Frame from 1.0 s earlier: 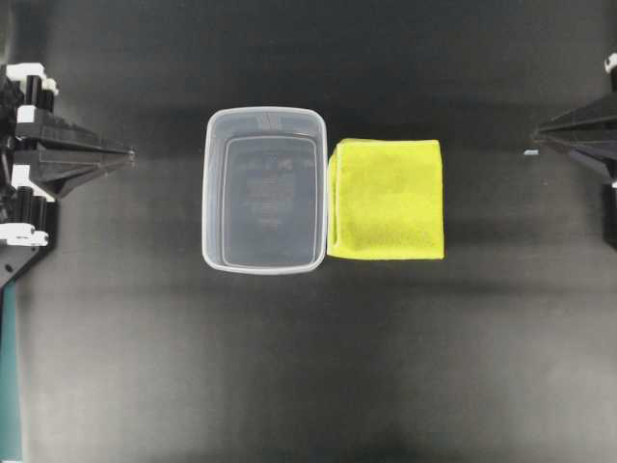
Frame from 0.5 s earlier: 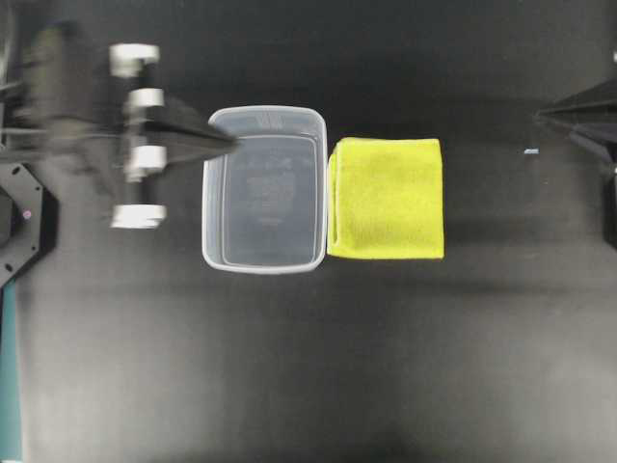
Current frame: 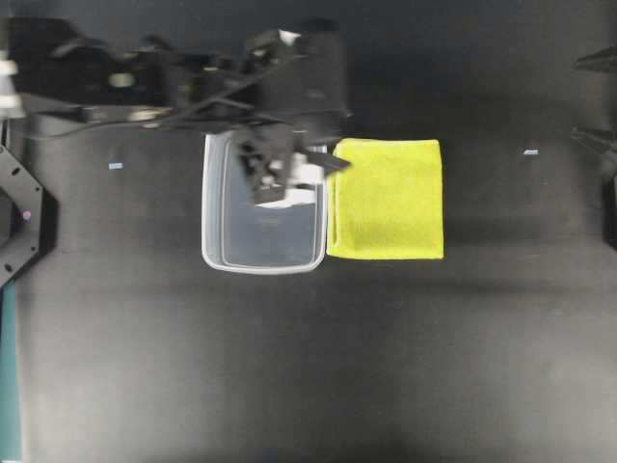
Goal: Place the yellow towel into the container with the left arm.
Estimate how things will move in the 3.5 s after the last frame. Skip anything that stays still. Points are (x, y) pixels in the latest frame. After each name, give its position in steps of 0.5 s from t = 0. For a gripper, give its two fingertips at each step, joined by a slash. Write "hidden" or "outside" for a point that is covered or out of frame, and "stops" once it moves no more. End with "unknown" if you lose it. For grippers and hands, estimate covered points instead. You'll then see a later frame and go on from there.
yellow towel: (387, 199) (387, 199) (387, 199) (404, 203) (311, 189) (269, 183) (272, 182) (274, 185)
robot's left gripper: (348, 104)/(350, 165) (398, 139)/(396, 204) (394, 179)/(389, 233) (415, 202)/(414, 211) (322, 167)/(320, 178) (257, 167)/(255, 177) (259, 164)/(257, 175) (269, 137)/(259, 208)
robot's right gripper: (594, 132)/(601, 49) (602, 128)/(607, 48) (612, 125)/(615, 45) (615, 125)/outside outside outside outside outside

